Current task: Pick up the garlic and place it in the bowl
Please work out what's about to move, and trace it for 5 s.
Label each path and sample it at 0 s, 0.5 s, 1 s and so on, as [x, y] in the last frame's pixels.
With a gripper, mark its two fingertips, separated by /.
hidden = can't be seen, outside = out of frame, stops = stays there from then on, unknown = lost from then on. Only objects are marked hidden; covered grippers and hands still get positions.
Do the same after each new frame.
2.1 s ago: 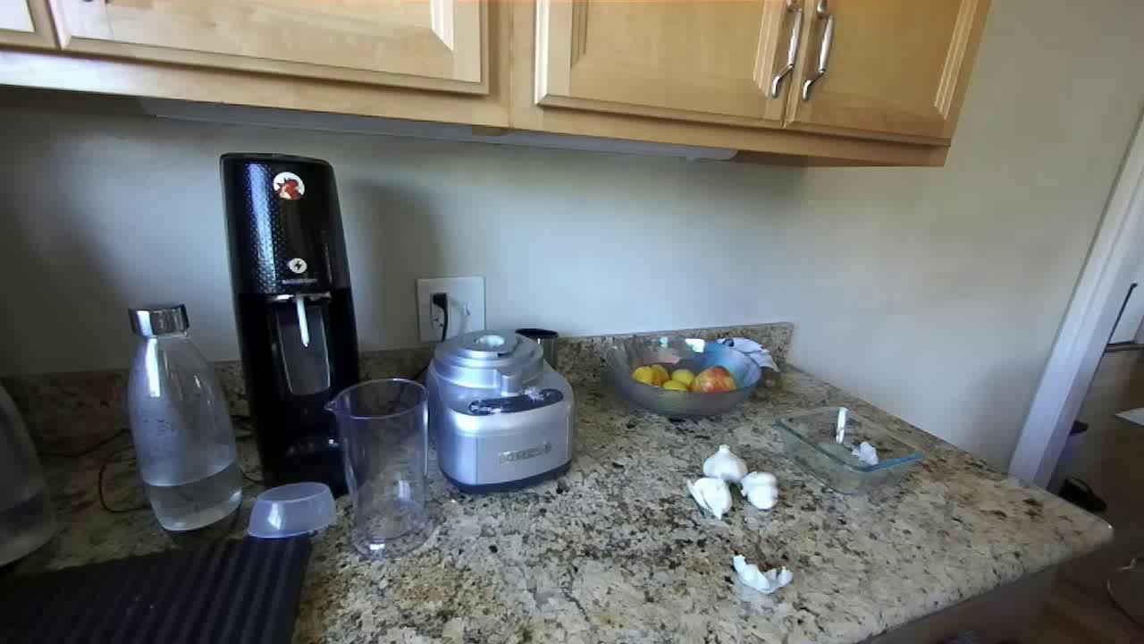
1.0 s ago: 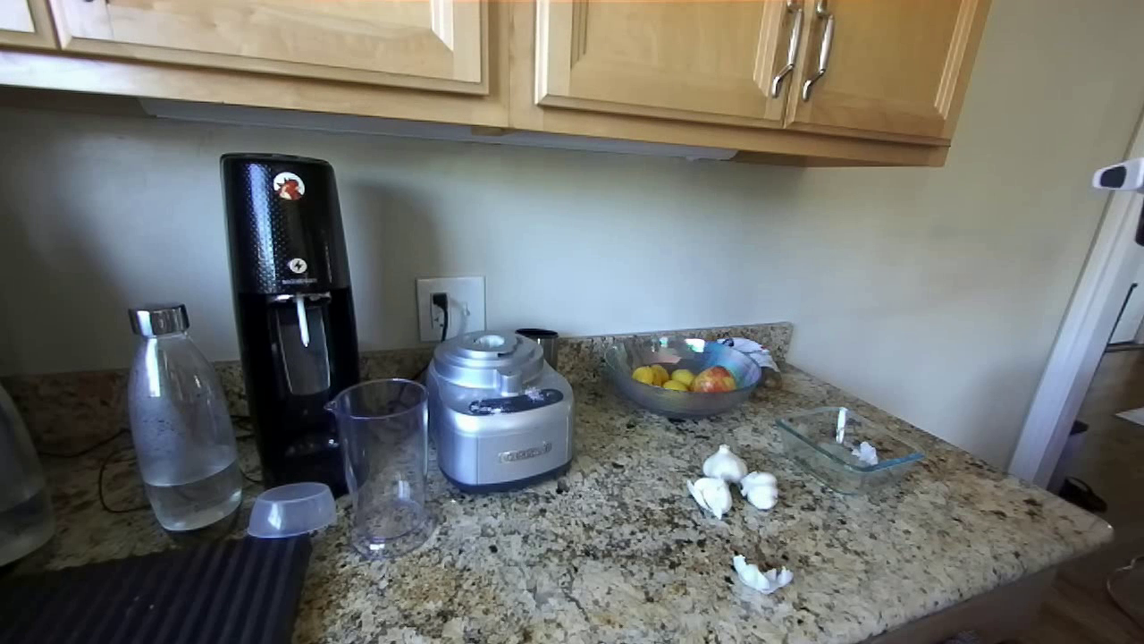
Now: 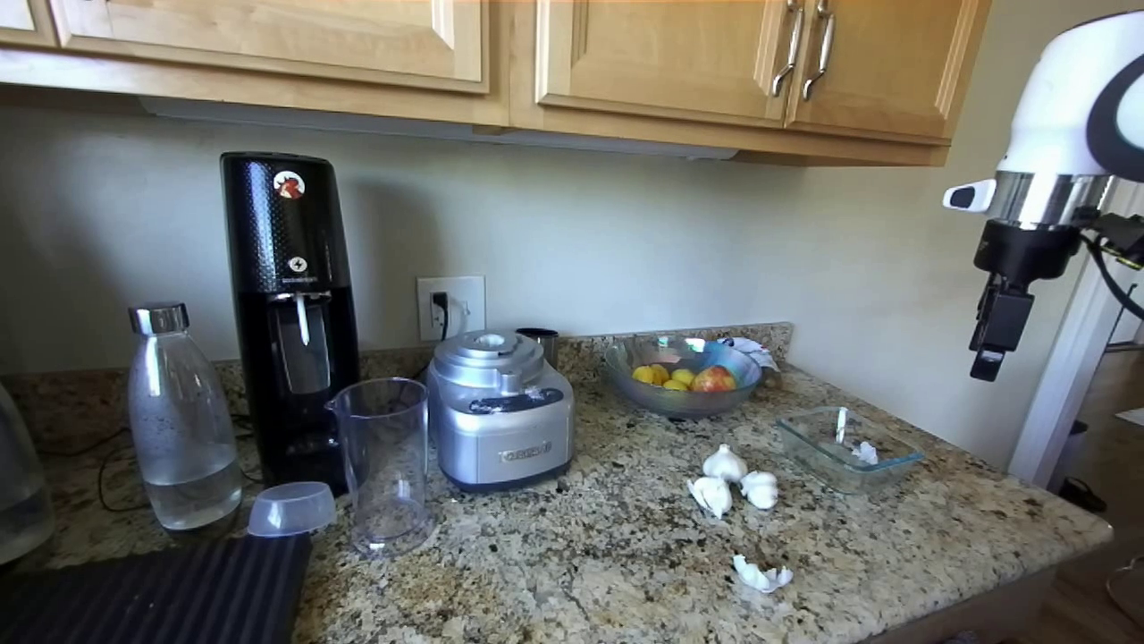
small white garlic bulb: [760, 488] [760, 488] [760, 488] [760, 488] [760, 488] [760, 488] [760, 488] [760, 485] [760, 482] [778, 448] [807, 413]
gripper: [978, 351]/[981, 376] [968, 352]/[974, 379] [872, 379]/[888, 418] [855, 391]/[871, 431] [829, 417]/[848, 461] [778, 448]/[796, 492] [761, 456]/[781, 500] [747, 463]/[763, 505] [746, 478]/[754, 503] [754, 453]/[760, 474] [799, 402]/[801, 421]

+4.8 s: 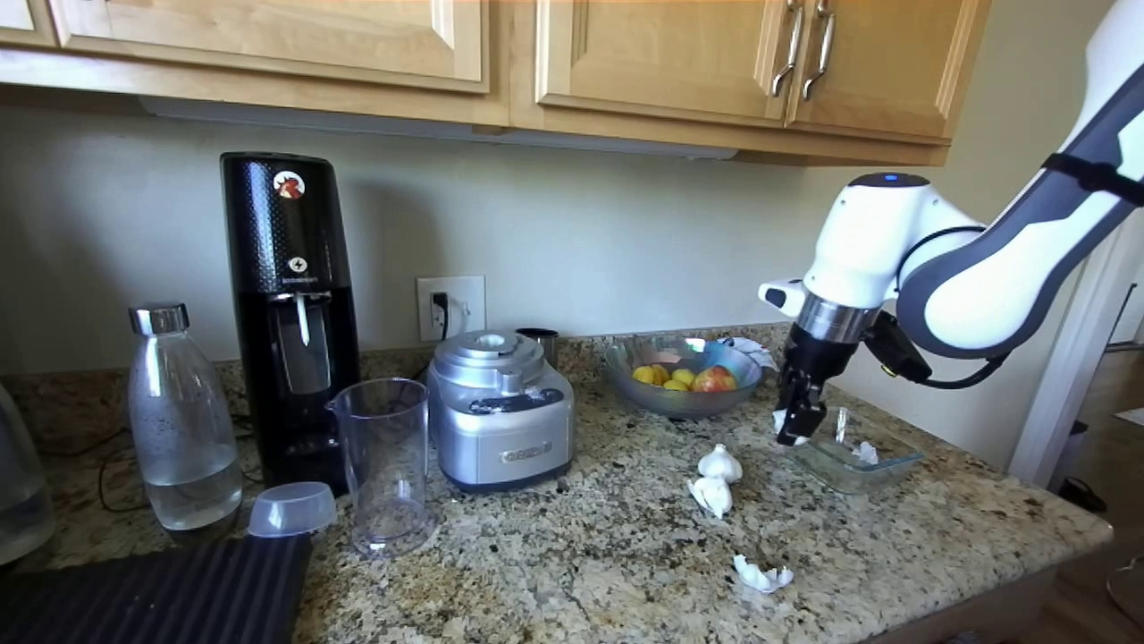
small white garlic bulb: [790, 426] [831, 397] [851, 428] [858, 444] [862, 454] stops
gripper: [779, 422]/[783, 442] [823, 395]/[823, 413] [845, 429]/[842, 446] [843, 436]/[837, 460] [826, 396]/[816, 432] [786, 400]/[784, 441] [743, 448]/[760, 496] [707, 453]/[734, 500] [699, 469]/[735, 512] [695, 487]/[724, 519] [702, 488]/[724, 511]

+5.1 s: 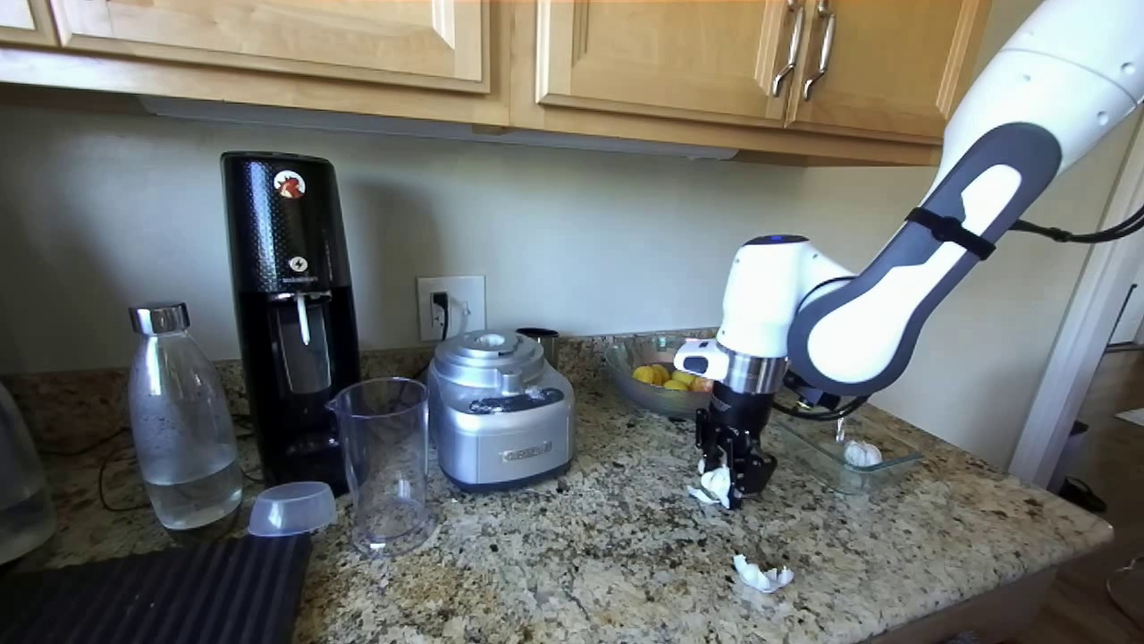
white garlic bulb with loose skin: [719, 485] [747, 429] [802, 398] [820, 418] [832, 446] [844, 472] stops
gripper: [708, 483]/[730, 507] [738, 428]/[753, 450] [800, 395]/[804, 414] [846, 409]/[838, 426] [851, 435]/[837, 454] [837, 405]/[819, 433] [807, 381]/[791, 412] [766, 431]/[746, 459] [736, 444]/[714, 470] [728, 453]/[705, 479] [722, 462]/[706, 480]

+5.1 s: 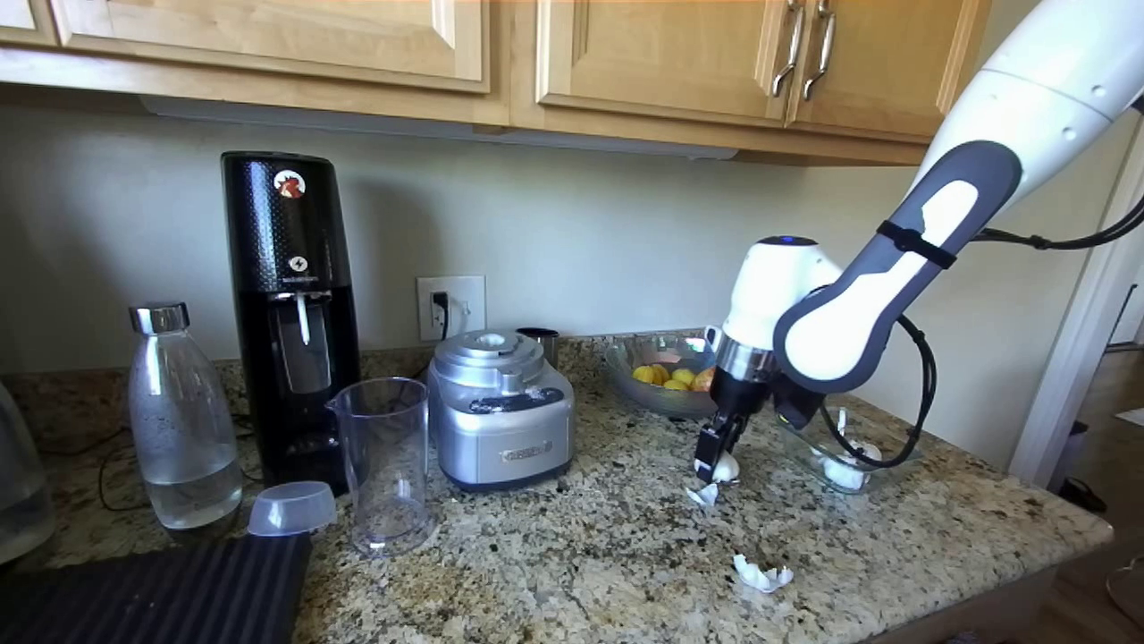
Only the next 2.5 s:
white garlic bulb with pointed stem: [717, 465] [766, 426] [815, 394] [854, 410] [848, 436] [835, 454]
gripper: [720, 460]/[704, 478] [749, 421]/[736, 439] [819, 386]/[803, 403] [859, 407]/[840, 422] [857, 426]/[838, 442] [846, 396]/[824, 424]

